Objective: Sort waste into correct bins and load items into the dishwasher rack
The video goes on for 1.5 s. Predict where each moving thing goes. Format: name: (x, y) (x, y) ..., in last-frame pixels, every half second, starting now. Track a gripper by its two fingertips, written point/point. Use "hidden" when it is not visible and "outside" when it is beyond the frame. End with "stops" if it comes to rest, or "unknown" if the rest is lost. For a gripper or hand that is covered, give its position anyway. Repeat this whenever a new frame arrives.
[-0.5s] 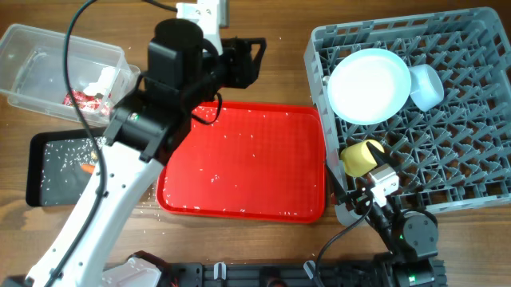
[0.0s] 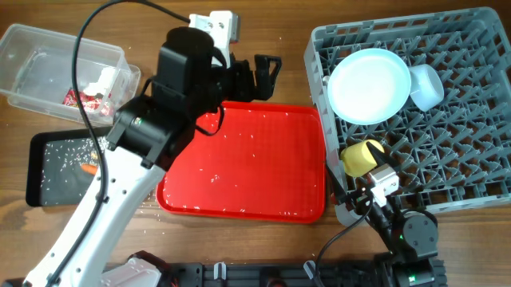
robot's left gripper: (236, 57)/(280, 61) (133, 84)/(182, 79) (125, 149)/(166, 144) (134, 154)/(172, 150)

